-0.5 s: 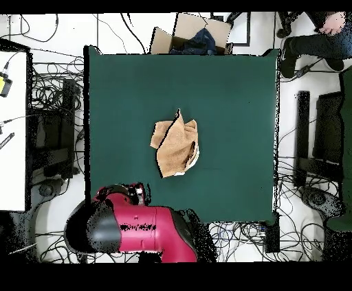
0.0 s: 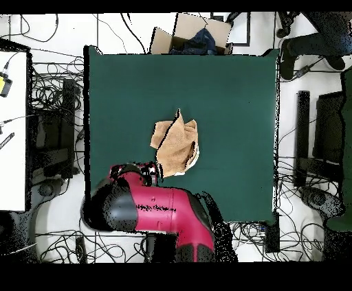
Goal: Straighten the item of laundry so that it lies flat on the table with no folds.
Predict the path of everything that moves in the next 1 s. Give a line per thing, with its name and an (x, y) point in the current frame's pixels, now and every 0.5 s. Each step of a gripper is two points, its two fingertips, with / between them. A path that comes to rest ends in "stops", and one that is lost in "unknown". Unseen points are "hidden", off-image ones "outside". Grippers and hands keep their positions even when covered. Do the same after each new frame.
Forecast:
gripper: (137, 162)/(150, 161) (145, 137)/(158, 136) (148, 108)/(162, 107)

